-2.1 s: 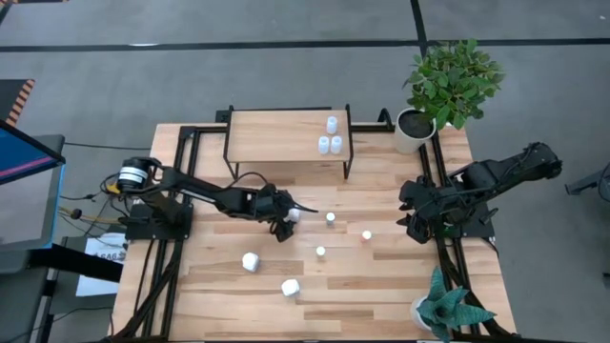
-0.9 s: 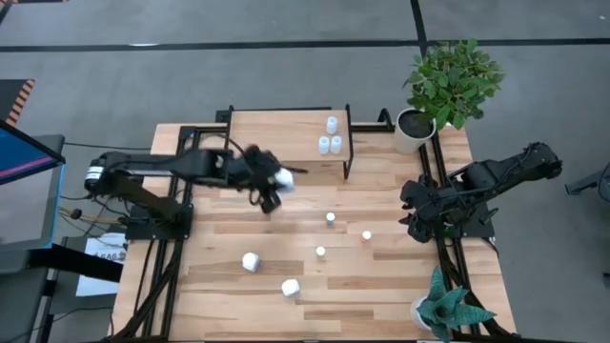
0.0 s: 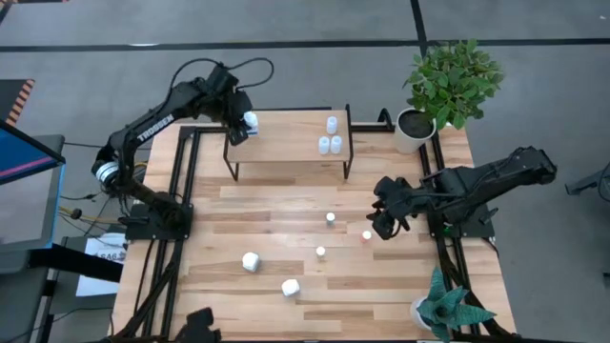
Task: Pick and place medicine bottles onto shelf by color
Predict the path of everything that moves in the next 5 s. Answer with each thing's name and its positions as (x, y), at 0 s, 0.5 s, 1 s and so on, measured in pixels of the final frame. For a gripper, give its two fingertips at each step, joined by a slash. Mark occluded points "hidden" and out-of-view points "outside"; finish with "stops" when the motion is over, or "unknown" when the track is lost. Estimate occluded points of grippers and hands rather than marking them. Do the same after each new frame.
robot's left gripper: (247, 120)/(250, 127) (248, 114)/(250, 124) (246, 111)/(250, 125) (239, 105)/(243, 121) (239, 142)/(243, 156) (234, 168)/(237, 184) (230, 194)/(231, 213) (230, 200)/(232, 218) (236, 221)/(237, 239) (238, 242)/(246, 257) (239, 247)/(250, 261)
robot's right gripper: (366, 218)/(372, 207) (361, 220)/(368, 210) (361, 220)/(368, 210) (361, 220)/(368, 210) (361, 220)/(368, 210) (364, 227)/(369, 215) (357, 228)/(362, 217) stops

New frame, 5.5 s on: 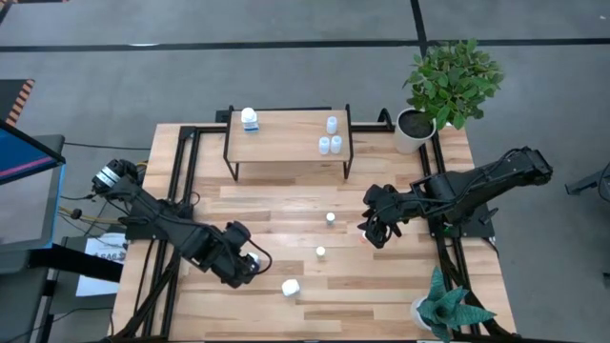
white bottle with blue label: (251, 262) (251, 262) (251, 262) (254, 262) (255, 261) hidden (254, 149) (244, 136) (249, 135) stops
robot's left gripper: (238, 250)/(251, 261) (240, 249)/(254, 260) (246, 257)/(259, 268) (248, 258)/(260, 267) (257, 262)/(265, 268) (266, 199)/(272, 208) (251, 133)/(254, 143) (239, 133)/(240, 142) (248, 129)/(247, 139) (251, 127)/(250, 139) (248, 120)/(248, 136)

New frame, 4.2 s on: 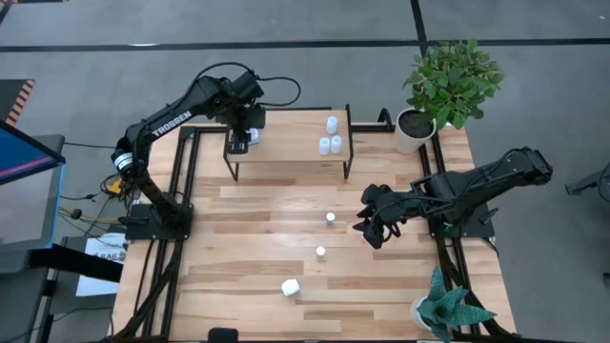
robot's left gripper: (250, 128)/(250, 139) (251, 126)/(250, 140) (248, 116)/(249, 132) (252, 144)/(256, 158) (257, 195)/(262, 211) (274, 249)/(279, 269) (273, 279)/(278, 301) (285, 280)/(291, 300) (290, 278)/(294, 297) (289, 283)/(292, 300) (290, 280)/(291, 290)
robot's right gripper: (353, 228)/(357, 217) (353, 228)/(358, 217) (353, 228)/(358, 217) (353, 228)/(358, 217) (367, 236)/(372, 223) (377, 252)/(379, 238) stops

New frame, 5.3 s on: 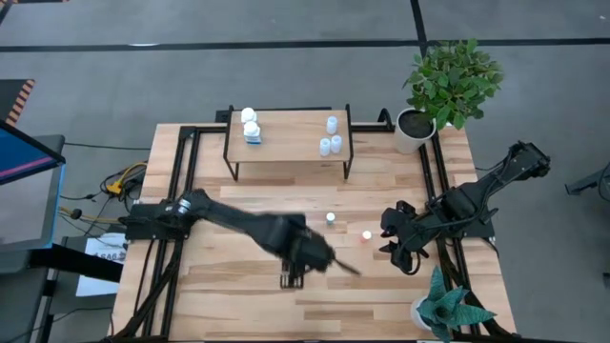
white bottle with blue label: hidden (295, 170) (272, 151) (252, 150) (249, 148) (249, 146) (248, 145) (246, 144) stops
robot's left gripper: (299, 249)/(298, 259) (294, 182)/(294, 193) (270, 141)/(271, 151) (243, 148)/(243, 157) (246, 143)/(245, 152) (244, 145)/(243, 153) (246, 139)/(245, 150) (245, 136)/(244, 149) (242, 134)/(242, 147) (242, 132)/(242, 148) (237, 127)/(240, 145)
robot's right gripper: (380, 251)/(382, 238) (375, 254)/(377, 240) (368, 251)/(371, 237) (361, 235)/(365, 224) (355, 231)/(359, 220) stops

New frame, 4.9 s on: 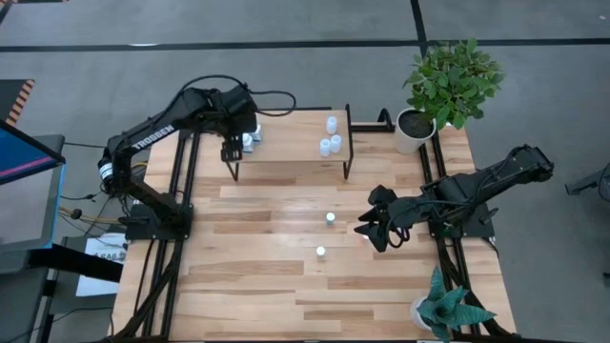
small red bottle with white cap: (366, 237) (366, 237) (366, 237) (366, 237) hidden hidden hidden hidden hidden (325, 201) (304, 152)
robot's left gripper: (238, 124)/(240, 141) (242, 155)/(244, 172) (243, 169)/(245, 186) (246, 172)/(247, 190) (246, 172)/(247, 190) (246, 172)/(247, 190) (246, 172)/(247, 190) (246, 172)/(247, 190) (246, 172)/(247, 190) (243, 171)/(244, 188) (233, 172)/(235, 189)
robot's right gripper: (354, 231)/(359, 220) (356, 231)/(360, 220) (376, 245)/(382, 232) (367, 244)/(376, 233) (359, 242)/(371, 233) (362, 241)/(374, 231) (362, 240)/(374, 231) (362, 240)/(372, 232) (361, 241)/(366, 237) (324, 207)/(327, 201) (304, 156)/(307, 151)

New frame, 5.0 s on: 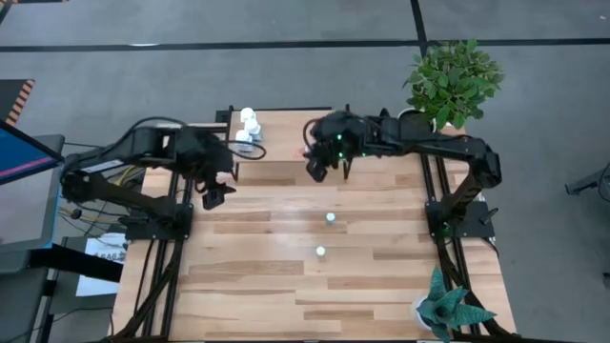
small red bottle with white cap: (304, 152) (296, 115) hidden hidden (298, 131) stops
robot's left gripper: (233, 172)/(235, 189) (239, 187)/(240, 203) stops
robot's right gripper: (304, 156)/(307, 151) (297, 120)/(301, 116) (282, 119)/(286, 114) (293, 130)/(296, 125) (296, 136)/(299, 131) (305, 137)/(307, 132) (306, 140)/(309, 132) (305, 141)/(308, 130) (321, 139)/(325, 129) (343, 153)/(346, 142) (346, 176)/(348, 165)

